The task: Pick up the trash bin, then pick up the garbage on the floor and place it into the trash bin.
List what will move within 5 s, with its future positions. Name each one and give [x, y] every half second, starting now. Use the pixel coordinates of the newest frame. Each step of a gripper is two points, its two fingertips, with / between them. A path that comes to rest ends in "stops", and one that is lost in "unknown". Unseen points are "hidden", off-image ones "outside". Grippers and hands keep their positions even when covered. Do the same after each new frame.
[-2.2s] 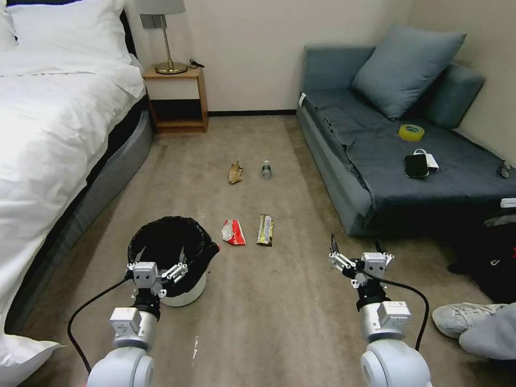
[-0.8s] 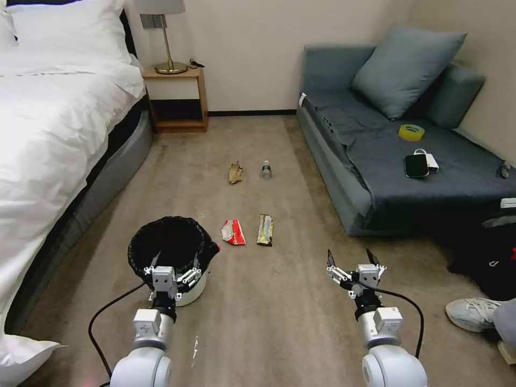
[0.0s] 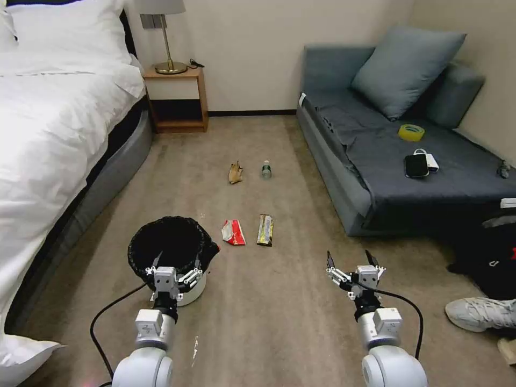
robot's left gripper: [162, 256]/[199, 257] [162, 256]/[199, 257] [141, 249]/[182, 244] [98, 255]/[141, 244] [87, 258]/[130, 244] [71, 256]/[111, 240] [104, 246]/[137, 233] [114, 257]/[146, 245] [118, 266]/[148, 253] [132, 263]/[145, 257] [135, 263]/[136, 263]
robot's right gripper: [367, 253]/[330, 255] [366, 253]/[330, 255] [398, 239]/[355, 236] [437, 226]/[386, 219] [430, 225]/[380, 219] [429, 225]/[379, 219] [426, 224]/[377, 218] stops

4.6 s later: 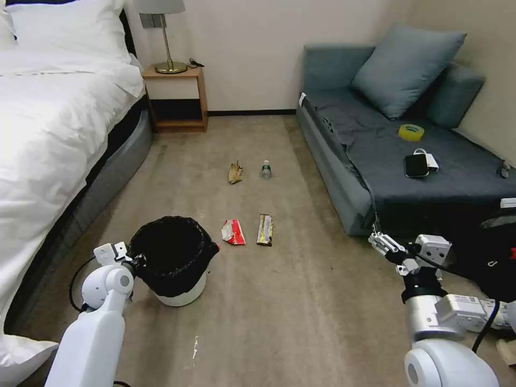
white trash bin with black liner: [173, 260] [173, 262] [156, 262] [141, 261] [139, 259] [138, 257] [138, 258] [138, 258] [143, 252] [140, 254] [137, 257]
yellow and silver wrapper: [265, 230] [265, 230] [265, 230] [265, 231] [265, 245] [267, 271] [268, 290] [268, 302] [268, 309] stops
red and white wrapper: [233, 233] [233, 233] [233, 233] [233, 234] [231, 248] [229, 275] [227, 295] [226, 308] [226, 314] stops
plastic bottle with green label: [266, 170] [266, 170] [266, 170] [266, 171] [266, 178] [268, 193] [268, 203] [268, 210] stops
robot's left gripper: [133, 263]/[143, 258] [134, 263]/[135, 263] [110, 251]/[111, 250] [92, 259]/[93, 258] [92, 259]/[94, 258] [89, 258]/[90, 257] [91, 258]/[92, 257] [90, 258]/[91, 258] [95, 249]/[96, 248] [93, 254]/[94, 253] [89, 256]/[90, 256]
robot's right gripper: [426, 222]/[377, 217] [426, 221]/[377, 215] [434, 208]/[385, 202] [418, 209]/[372, 206] [415, 210]/[368, 208] [412, 211]/[366, 209] [408, 211]/[362, 211] [397, 212]/[352, 213] [317, 252]/[287, 246] [296, 283]/[269, 286] [280, 290]/[255, 298]

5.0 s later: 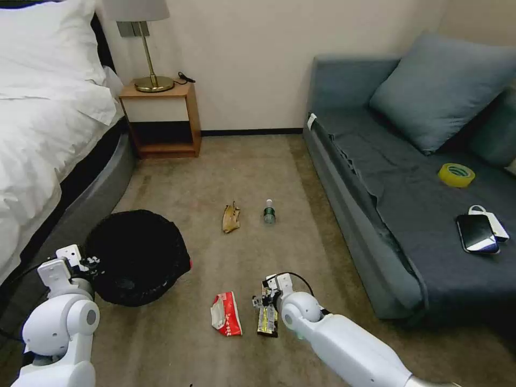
white trash bin with black liner: [137, 257] [137, 257] [136, 256] [136, 256] [136, 256] [137, 256] [143, 258] [149, 261] stops
yellow and silver wrapper: [268, 309] [268, 309] [268, 309] [269, 310] [271, 310] [273, 309] [262, 267] [226, 243] [180, 251] [155, 265] [160, 281]
robot's left gripper: [89, 256]/[90, 256] [89, 256]/[90, 256] [88, 256]/[89, 255] [88, 256]/[89, 256] [89, 255]/[90, 255] [89, 255]/[91, 254] [93, 256]/[95, 256] [107, 261]/[109, 261] [109, 263]/[110, 262] [108, 263]/[109, 262] [103, 262]/[104, 262]
robot's right gripper: [280, 290]/[255, 298] [279, 299]/[255, 309] [279, 304]/[259, 313] [276, 308]/[262, 314] [276, 306]/[268, 310] [275, 304]/[274, 305] [277, 276]/[276, 276] [183, 226]/[183, 226] [150, 256]/[148, 256] [165, 253]/[144, 262] [196, 207]/[161, 222]

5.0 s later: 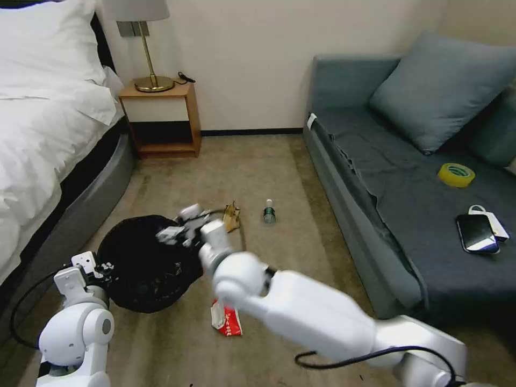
white trash bin with black liner: [149, 264] [144, 263] [140, 265] [138, 268] [137, 270] [136, 271] [136, 272] [143, 274] stops
yellow and silver wrapper: [160, 281] [157, 280] [154, 281] [151, 283] [150, 284] [149, 285] [150, 286] [157, 289] hidden [158, 289] [159, 287]
red and white wrapper: [226, 314] [226, 314] [226, 314] [226, 314] [226, 314] [224, 313] [242, 284] [224, 227] [154, 249] [145, 280] [146, 292]
robot's left gripper: [103, 262]/[104, 262] [97, 261]/[98, 261] [91, 265]/[92, 265] [90, 269]/[92, 268] [88, 270]/[89, 269] [86, 272]/[88, 271] [86, 272]/[87, 272] [96, 274]/[97, 274] stops
robot's right gripper: [196, 207]/[161, 222] [248, 239]/[222, 253] [238, 297]/[213, 314] [239, 306]/[216, 322] [238, 305]/[223, 316] [230, 312]/[227, 314] [233, 298]/[232, 298] [230, 229]/[230, 229] [148, 249]/[148, 249] [153, 262]/[141, 268] [237, 168]/[208, 179]

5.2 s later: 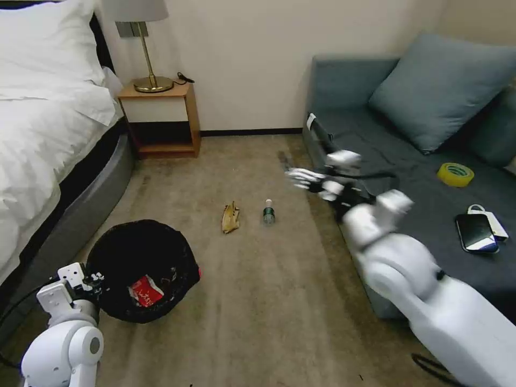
yellow and silver wrapper: [159, 285] [156, 282] [156, 282] [155, 282] [153, 281] [152, 281] [151, 283] [149, 286] stops
plastic bottle with green label: [269, 213] [269, 213] [268, 217] [269, 236] [271, 260] [272, 280] [272, 285] stops
robot's left gripper: [94, 271]/[95, 271] [89, 268]/[90, 268] [90, 269]/[91, 268] [86, 269]/[87, 269] [86, 269]/[87, 268] [84, 270]/[85, 269] [83, 272]/[84, 271] [84, 277]/[85, 276] stops
robot's right gripper: [318, 143]/[280, 155] [387, 205]/[339, 207] [373, 224]/[328, 224] [369, 221]/[324, 222] [366, 221]/[322, 222] [359, 218]/[316, 220] [320, 213]/[287, 214] [287, 243]/[260, 246] [288, 269]/[263, 274] [289, 277]/[266, 284] [283, 281]/[271, 286]

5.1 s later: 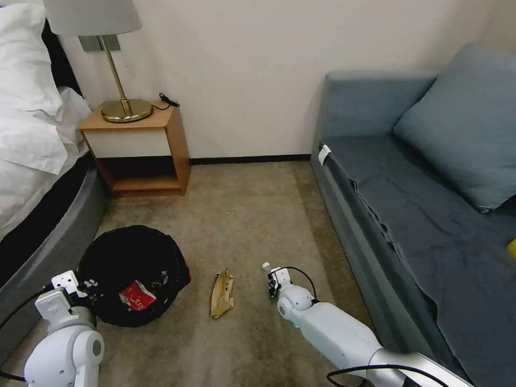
white trash bin with black liner: [133, 276] [139, 277] [144, 279] [144, 278] [143, 279] [141, 277] [138, 275] stops
yellow and silver wrapper: [149, 289] [154, 291] [160, 292] hidden [159, 292] [157, 291] [154, 288] stops
red and white wrapper: [137, 296] [142, 298] [147, 300] [147, 299] [147, 300] [146, 299] [143, 296] stops
plastic bottle with green label: [272, 284] [223, 256] [173, 227] [137, 266] [138, 284] [137, 292] [134, 289] stops
robot's left gripper: [85, 279]/[86, 278] [90, 279]/[91, 279] [98, 281]/[99, 281] [97, 281]/[98, 281] [97, 281]/[98, 281] [93, 279]/[94, 279] [89, 277]/[90, 277] [88, 276]/[89, 276] [87, 277]/[88, 277] stops
robot's right gripper: [282, 281]/[271, 284] [264, 247]/[259, 249] [168, 233]/[160, 234] [146, 271]/[130, 277] [161, 264]/[127, 278] [258, 152]/[222, 162] [353, 195]/[310, 200] [343, 213]/[301, 217] [337, 206]/[297, 211] [268, 228]/[238, 230] [246, 282]/[220, 292]

